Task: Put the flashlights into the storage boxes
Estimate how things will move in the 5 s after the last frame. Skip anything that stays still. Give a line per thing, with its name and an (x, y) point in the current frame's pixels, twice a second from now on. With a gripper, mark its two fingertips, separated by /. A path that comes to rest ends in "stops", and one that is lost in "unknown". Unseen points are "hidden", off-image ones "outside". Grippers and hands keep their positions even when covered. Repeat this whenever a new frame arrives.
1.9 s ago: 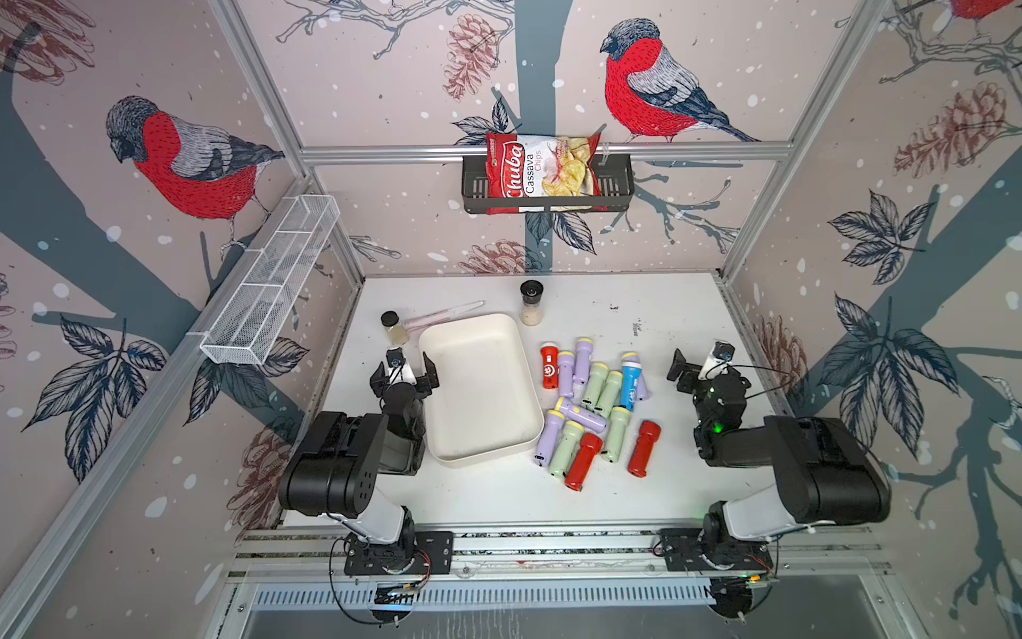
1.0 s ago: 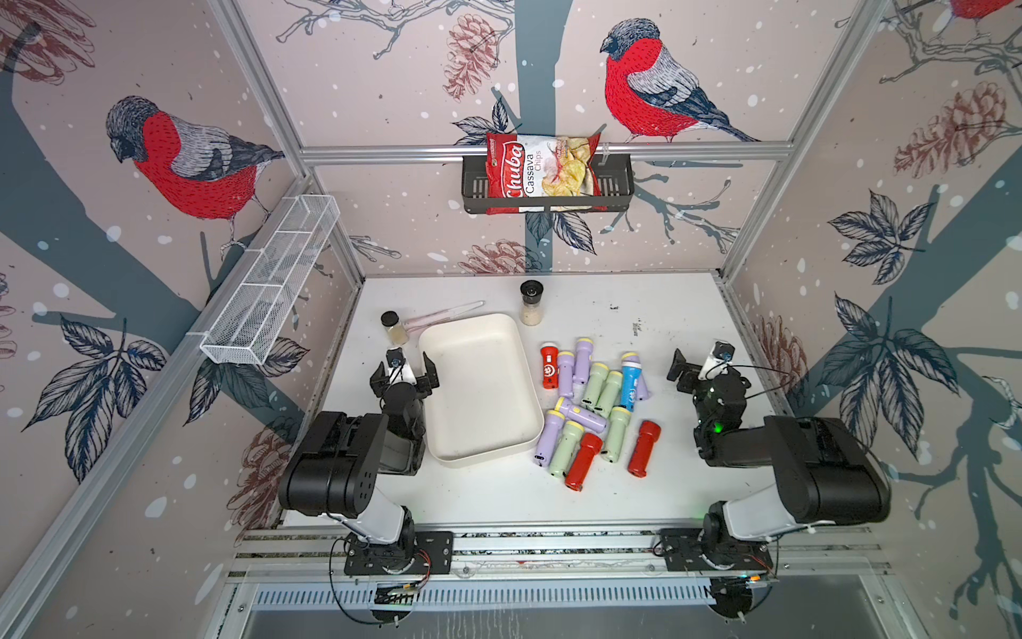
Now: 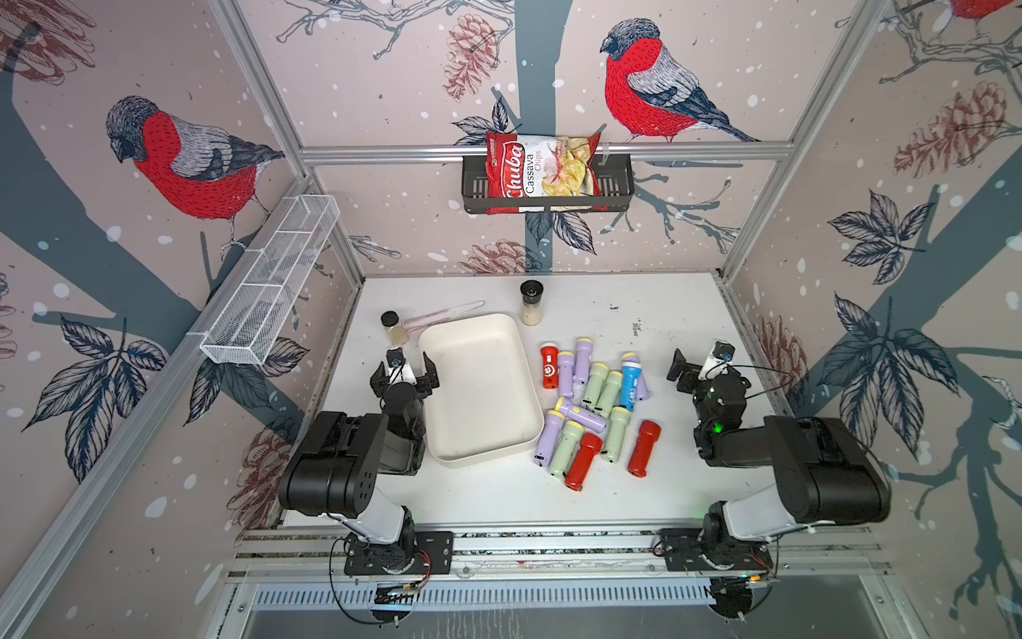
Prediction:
blue flashlight: (629, 383) (629, 383) (629, 384) (628, 384) (628, 385) (630, 381) (607, 376) (578, 373) (573, 375) stops
robot's left gripper: (384, 364)/(423, 355) (385, 350)/(425, 342) (417, 328)/(450, 328) (438, 342)/(467, 342) (441, 344)/(469, 343) (441, 344)/(469, 343) (493, 349)/(513, 358) (550, 374)/(565, 392) (558, 376)/(572, 397) (563, 373)/(576, 392) (568, 374)/(577, 387)
robot's right gripper: (677, 351)/(716, 359) (678, 341)/(719, 350) (669, 326)/(708, 334) (637, 358)/(674, 364) (615, 376)/(643, 378) (623, 370)/(640, 371) (611, 357)/(627, 356) (568, 361)/(578, 353) (563, 361)/(574, 353) stops

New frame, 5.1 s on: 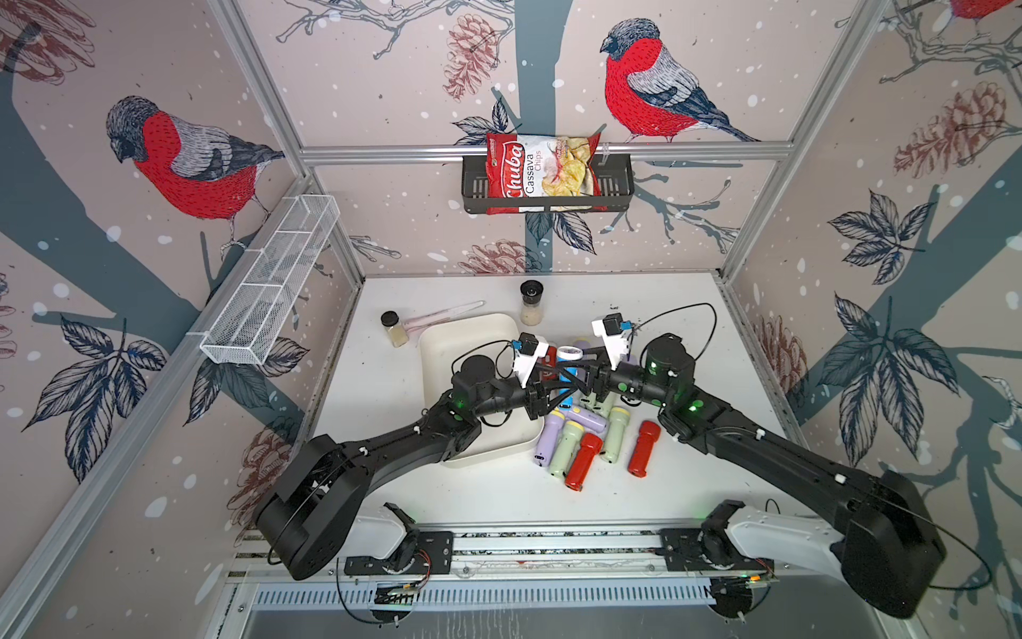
blue flashlight: (569, 375) (535, 361) (482, 355) (498, 358) (506, 348) stops
robot's left gripper: (568, 374)/(577, 387) (536, 361)/(545, 364) (482, 358)/(493, 355) (496, 360)/(506, 357) (503, 352)/(514, 347) (501, 342)/(514, 336) (498, 361)/(508, 359) (509, 371)/(516, 369) (512, 369)/(518, 368) (504, 354)/(518, 351) (442, 348)/(464, 340)
robot's right gripper: (558, 365)/(567, 355) (561, 359)/(581, 345) (568, 353)/(590, 346) (567, 353)/(588, 347) (568, 355)/(588, 350) (568, 356)/(589, 351) (563, 361)/(583, 353) (561, 362)/(582, 354) (562, 362)/(582, 354) (560, 363)/(580, 355) (532, 386)/(552, 382)

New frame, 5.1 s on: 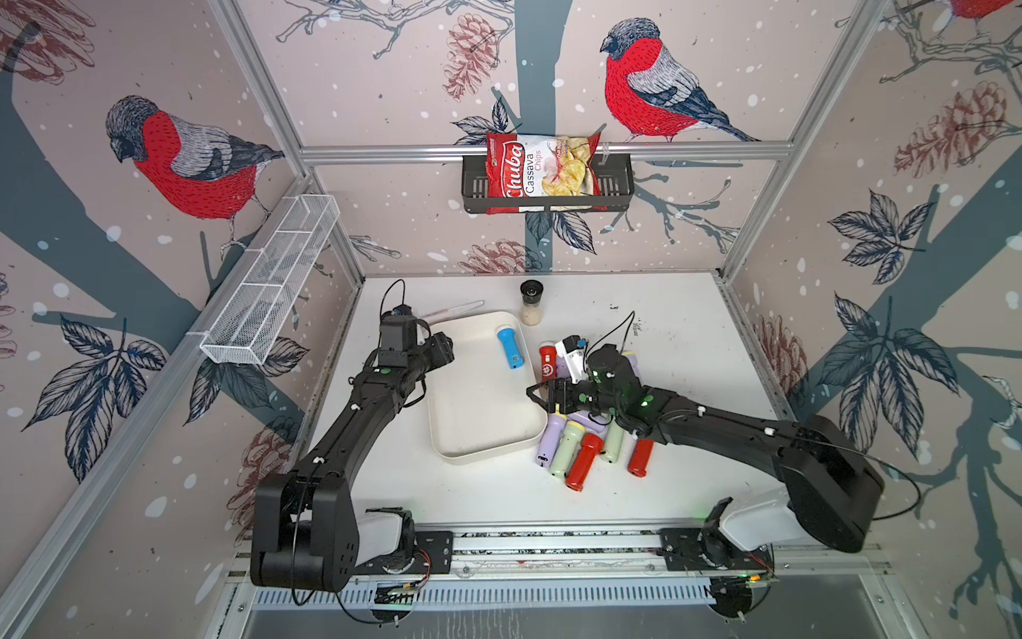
blue flashlight: (511, 347) (511, 347) (508, 348) (525, 362) stops
robot's left gripper: (429, 351)/(452, 342) (421, 364)/(444, 353) (420, 368)/(443, 358) (434, 361)/(455, 353) (430, 348)/(454, 341) (473, 359)/(496, 359) (504, 406)/(523, 408) (524, 427)/(542, 431) (540, 424)/(557, 430) (507, 381)/(530, 383) (488, 377)/(511, 376)
robot's right gripper: (527, 392)/(548, 388) (522, 401)/(543, 402) (513, 408)/(533, 408) (506, 423)/(527, 422) (555, 380)/(577, 383) (632, 377)/(658, 384) (630, 379)/(657, 385) (627, 377)/(654, 382) (628, 376)/(655, 380) (628, 376)/(654, 379) (624, 366)/(647, 368)

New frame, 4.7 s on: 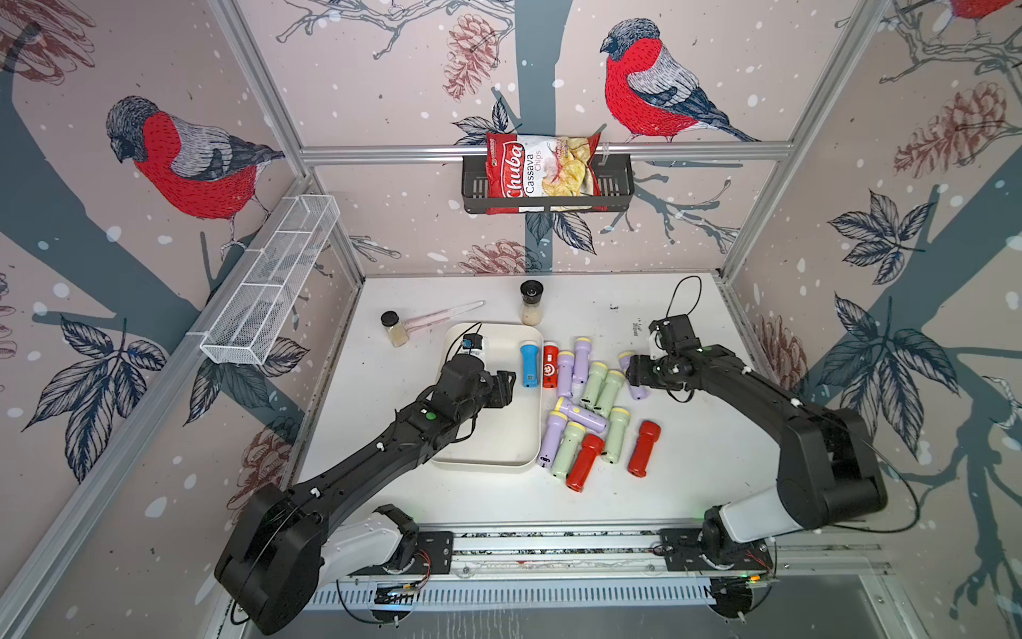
purple flashlight: (634, 375) (634, 375) (634, 375) (634, 372) (630, 373) (607, 385) (586, 392) (575, 389) (570, 388) (537, 374) (497, 369)
robot's left gripper: (491, 376)/(514, 376) (486, 376)/(510, 375) (486, 375)/(509, 374) (483, 374)/(507, 372) (496, 371)/(517, 372) (533, 381)/(552, 391) (551, 390)/(568, 404) (561, 386)/(576, 398) (567, 387)/(577, 394) (538, 378)/(550, 382) (487, 375)/(500, 374)
robot's right gripper: (626, 375)/(653, 378) (625, 365)/(647, 367) (618, 359)/(639, 360) (617, 360)/(634, 361) (624, 343)/(642, 344) (596, 364)/(611, 365) (573, 366)/(587, 366) (564, 366)/(578, 365) (563, 366)/(577, 365) (563, 362)/(593, 363) (572, 360)/(603, 364)

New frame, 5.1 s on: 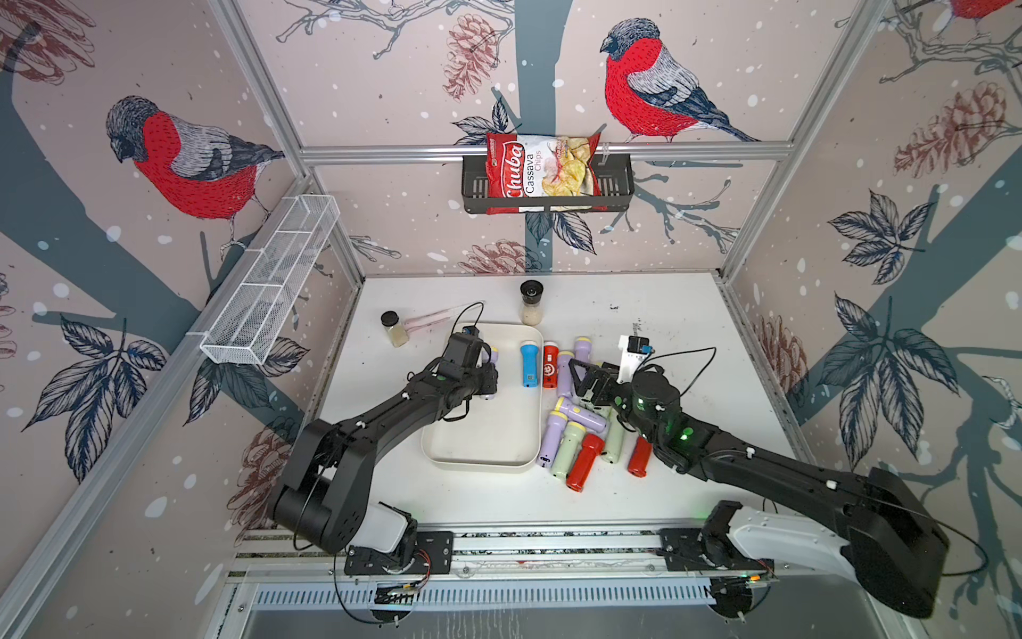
purple flashlight: (489, 369) (492, 371) (500, 368) (510, 363) (512, 363) (511, 363) hidden hidden hidden hidden hidden
robot's left gripper: (483, 376)/(497, 375) (488, 375)/(501, 374) (499, 367)/(511, 366) (508, 363)/(520, 362) (506, 363)/(522, 361) (502, 350)/(519, 349) (514, 369)/(532, 374) (515, 380)/(533, 386) stops
robot's right gripper: (571, 361)/(602, 364) (574, 362)/(605, 366) (575, 362)/(607, 366) (582, 362)/(613, 367) (583, 362)/(614, 367) (587, 361)/(619, 366) (625, 366)/(657, 379) (633, 415)/(667, 434) (630, 438)/(666, 454) (632, 430)/(659, 441) (634, 431)/(656, 438)

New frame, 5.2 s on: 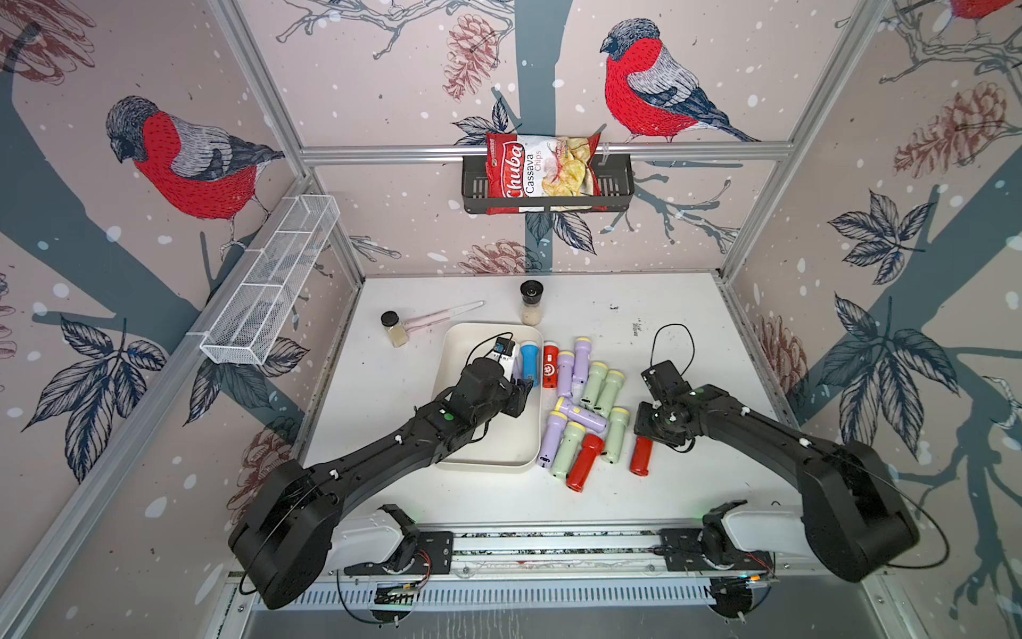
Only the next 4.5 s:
red flashlight: (644, 447) (640, 427) (620, 415) (597, 412) (575, 409) (573, 408) (569, 404) (563, 401) (554, 396) (532, 386)
robot's left gripper: (513, 376)/(532, 382) (520, 374)/(538, 379) (530, 373)/(547, 380) (545, 382)/(560, 391) (545, 392)/(559, 404) (555, 401)/(567, 414) (557, 403)/(569, 416) (559, 402)/(571, 412) (560, 400)/(569, 407) (537, 391)/(548, 396)
robot's right gripper: (635, 428)/(655, 435) (633, 406)/(652, 412) (617, 394)/(634, 396) (587, 393)/(603, 392) (567, 390)/(581, 386) (561, 390)/(575, 385) (560, 381)/(574, 378) (554, 377)/(569, 374) (549, 377)/(564, 374) (549, 374)/(581, 368)

